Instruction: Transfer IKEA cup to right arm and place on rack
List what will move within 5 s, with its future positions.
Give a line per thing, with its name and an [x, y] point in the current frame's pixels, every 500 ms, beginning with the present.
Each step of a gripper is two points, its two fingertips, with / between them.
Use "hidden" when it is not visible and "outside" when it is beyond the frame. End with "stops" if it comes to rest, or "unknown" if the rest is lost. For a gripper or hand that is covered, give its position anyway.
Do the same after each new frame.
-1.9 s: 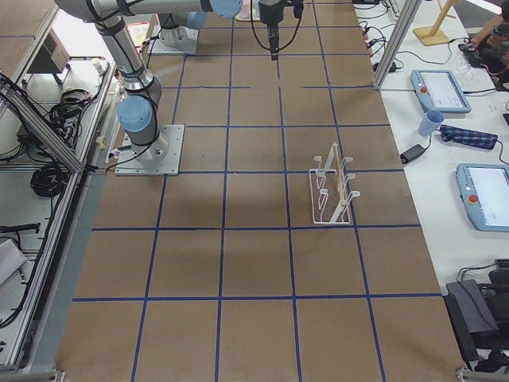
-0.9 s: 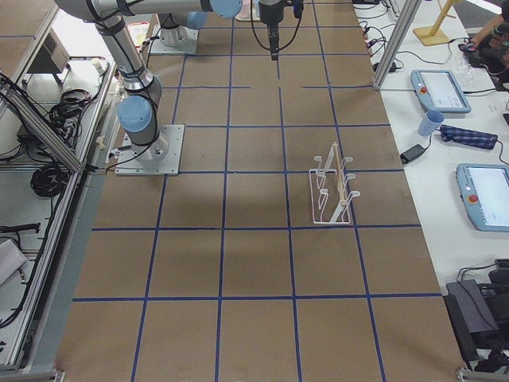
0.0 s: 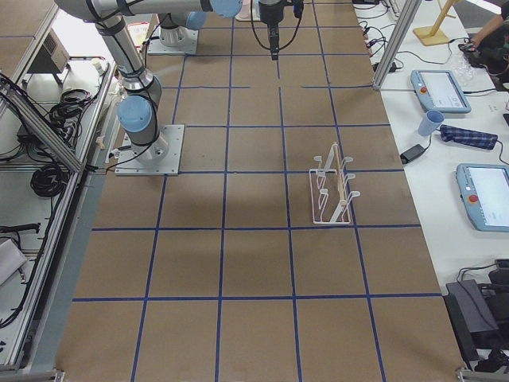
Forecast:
robot's left gripper: outside outside outside outside [270, 4]/[270, 4] [271, 15]/[271, 14] [273, 15]/[273, 14] [266, 17]/[267, 16] stops
robot's right gripper: [274, 43]/[275, 60] [275, 43]/[275, 59] [273, 43]/[273, 60] [272, 44]/[270, 63] [272, 49]/[267, 72] [272, 52]/[260, 78] [267, 27]/[251, 52] [266, 15]/[247, 37] [267, 5]/[250, 27] [266, 1]/[250, 23] outside/[256, 22]

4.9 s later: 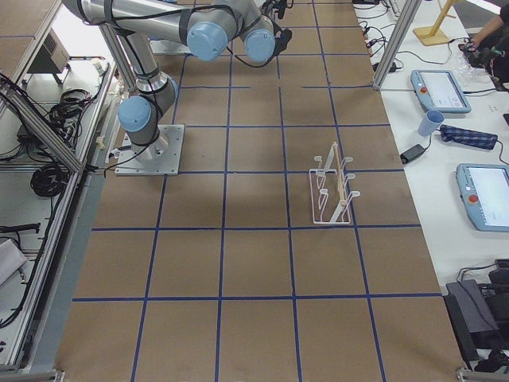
pale grey cup: hidden hidden hidden hidden hidden hidden hidden hidden [266, 68] [271, 88] [280, 117]
robot's left gripper: [264, 20]/[264, 19] [264, 20]/[264, 19] [264, 19]/[264, 19] [264, 20]/[264, 19] [263, 23]/[264, 16] [261, 22]/[263, 11] [262, 23]/[265, 9] [262, 23]/[265, 8] [263, 21]/[266, 5] [264, 17]/[267, 4] [264, 19]/[266, 12]
robot's right gripper: [271, 0]/[255, 23] outside/[260, 21] [275, 0]/[261, 22] [274, 3]/[263, 20] [274, 3]/[264, 20] [274, 4]/[264, 20] [275, 9]/[265, 26] [277, 28]/[268, 45] [282, 49]/[274, 67] [284, 82]/[280, 99] [294, 107]/[292, 122]

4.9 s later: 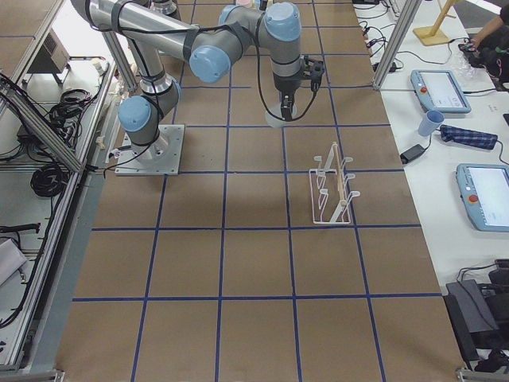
pale grey cup: [278, 115] [293, 129] [308, 142] [321, 154] [321, 159] [320, 161] [318, 163] stops
robot's left gripper: [263, 18]/[265, 10] [273, 10]/[276, 12] outside outside outside outside outside outside outside stops
robot's right gripper: [291, 102]/[288, 118] [317, 126]/[315, 140] [334, 133]/[333, 147] [332, 137]/[331, 150] [330, 141]/[330, 155] [333, 141]/[333, 156] [330, 136]/[329, 155] [307, 119]/[305, 138] [288, 97]/[286, 117] [277, 91]/[273, 110] [275, 65]/[276, 83]

